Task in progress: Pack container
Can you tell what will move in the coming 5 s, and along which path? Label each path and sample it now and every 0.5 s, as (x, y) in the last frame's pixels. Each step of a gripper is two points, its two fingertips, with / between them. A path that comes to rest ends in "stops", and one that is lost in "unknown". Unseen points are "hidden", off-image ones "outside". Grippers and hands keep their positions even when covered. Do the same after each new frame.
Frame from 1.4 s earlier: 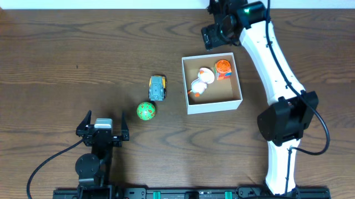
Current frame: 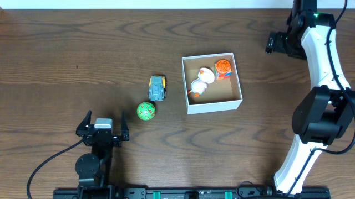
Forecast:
robot's left gripper: (91, 112)/(122, 113) (91, 112)/(122, 113) (91, 111)/(122, 113) (94, 108)/(124, 110) (102, 81)/(130, 81) (117, 78)/(144, 75) (120, 85)/(146, 82) (129, 85)/(155, 84) (135, 83)/(161, 83) (139, 87)/(164, 87) (141, 88)/(166, 89)
robot's right gripper: (271, 50)/(297, 55) (266, 61)/(291, 66) stops

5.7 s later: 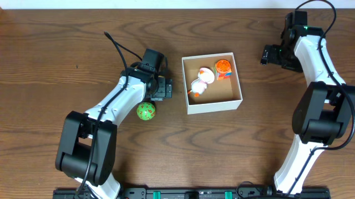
grey and yellow toy truck: (158, 88) (157, 88) (157, 88) (156, 88) (156, 87) (155, 82) (155, 62) (179, 67) (199, 71) (215, 75) (213, 80)
robot's left gripper: (142, 89)/(166, 90) (145, 89)/(163, 90) (146, 88)/(163, 89) (148, 87)/(162, 88) (149, 87)/(161, 87) (145, 80)/(158, 81) (146, 68)/(160, 70) (182, 78)/(194, 87) (200, 75)/(211, 85) (204, 74)/(215, 84) (204, 77)/(214, 86)

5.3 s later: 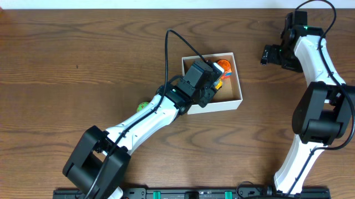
grey and yellow toy truck: (211, 83) (211, 84) (211, 84) (211, 83) (211, 83) (214, 92) (215, 96) stops
robot's left gripper: (203, 81)/(213, 89) (203, 80)/(213, 89) (204, 80)/(214, 89) (204, 79)/(215, 87) (204, 79)/(215, 87) (200, 74)/(220, 91) (198, 66)/(219, 83) (142, 67)/(169, 77) (99, 97)/(129, 95) (113, 104)/(141, 101) (124, 110)/(150, 109)

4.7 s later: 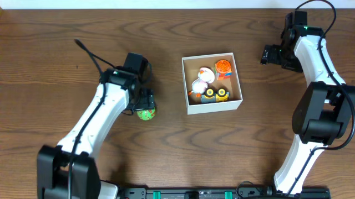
green patterned ball: (146, 111) (146, 111) (146, 111) (146, 111) (146, 111) (146, 111) (146, 108) (145, 106) (145, 103) hidden hidden
robot's left gripper: (119, 107)/(147, 105) (125, 115)/(151, 113) (130, 110)/(155, 109) (131, 108)/(156, 107) (131, 110)/(156, 110) (131, 110)/(156, 110) (135, 111)/(152, 111) (136, 111)/(151, 111) (137, 101)/(151, 101) (151, 73)/(166, 74) (187, 64)/(202, 69)

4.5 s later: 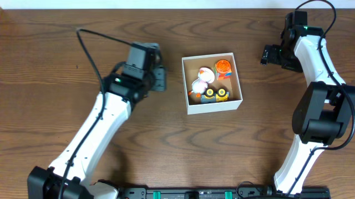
green patterned ball: hidden hidden (204, 68) (204, 69) hidden (192, 71) stops
robot's left gripper: (151, 73)/(166, 74) (187, 64)/(202, 69) (197, 66)/(211, 71) (196, 67)/(212, 73) (192, 65)/(217, 74) (158, 58)/(186, 65) (113, 78)/(143, 80) (89, 100)/(124, 98) (77, 123)/(112, 116) (80, 129)/(114, 122) (109, 101)/(140, 106)

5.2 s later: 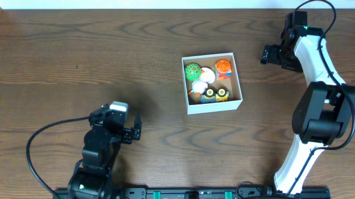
robot's left gripper: (107, 105)/(137, 111) (98, 116)/(127, 118) stops
robot's right gripper: (266, 62)/(291, 68) (266, 62)/(291, 68) (266, 62)/(291, 68) (266, 62)/(291, 68) (266, 62)/(291, 68) (266, 62)/(291, 68) (266, 62)/(291, 68) (266, 57)/(291, 63) (254, 47)/(286, 44) (260, 94)/(293, 91) (253, 111)/(284, 107)

